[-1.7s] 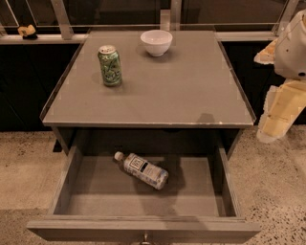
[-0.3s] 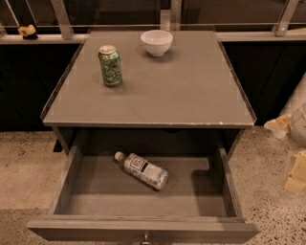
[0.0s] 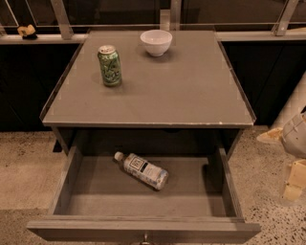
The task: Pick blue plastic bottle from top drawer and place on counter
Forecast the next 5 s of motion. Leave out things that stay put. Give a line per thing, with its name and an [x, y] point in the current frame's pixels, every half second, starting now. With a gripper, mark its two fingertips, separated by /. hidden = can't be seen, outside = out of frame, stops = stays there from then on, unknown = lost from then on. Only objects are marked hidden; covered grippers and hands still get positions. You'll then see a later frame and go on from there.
robot gripper with yellow fingers: [258, 138]/[286, 201] [258, 143]/[284, 210] [243, 164]/[273, 229] [222, 184]/[257, 243] [206, 186]/[239, 243] [187, 186]/[215, 243] [174, 176]/[196, 243] [168, 165]/[183, 239] [169, 161]/[181, 234] [163, 150]/[174, 221] [155, 139]/[165, 207]

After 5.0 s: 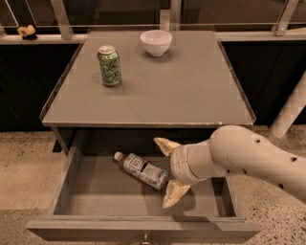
plastic bottle with blue label: [143, 171] [143, 171] [143, 171] [143, 171] [136, 160] [135, 160] [135, 162] [134, 165] [135, 168] stops
robot gripper with yellow fingers: [155, 139]/[165, 207] [151, 139]/[162, 203] [146, 138]/[159, 199] [142, 136]/[156, 195] [136, 135]/[148, 189] [135, 138]/[148, 191] [136, 144]/[148, 191] [136, 150]/[148, 191] [137, 154]/[148, 191] [138, 153]/[147, 185] [140, 152]/[146, 179]

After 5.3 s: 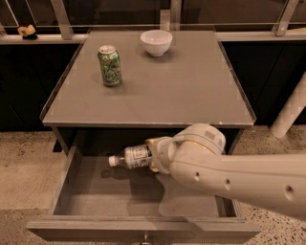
plastic bottle with blue label: [139, 156] [139, 150] [144, 157] [152, 159] [159, 151] [166, 144] [167, 117] [164, 116] [157, 107] [149, 91] [150, 85]
robot gripper with yellow fingers: [146, 141]/[153, 169] [147, 134]/[154, 163] [153, 139]/[160, 168] [160, 140]/[168, 171] [169, 133]/[175, 165] [177, 125]/[182, 158] [179, 100]/[182, 134] [176, 99]/[179, 133] [168, 90]/[171, 122] [160, 75]/[163, 106] [161, 68]/[164, 100]

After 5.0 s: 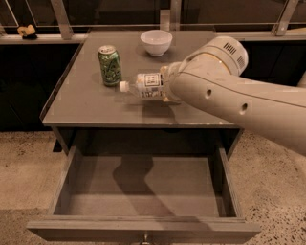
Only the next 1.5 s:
plastic bottle with blue label: [150, 85] [151, 88] [156, 88] [161, 86]
robot gripper with yellow fingers: [161, 68]/[164, 100] [162, 70]/[165, 102] [162, 64]/[165, 107] [161, 56]/[164, 110]

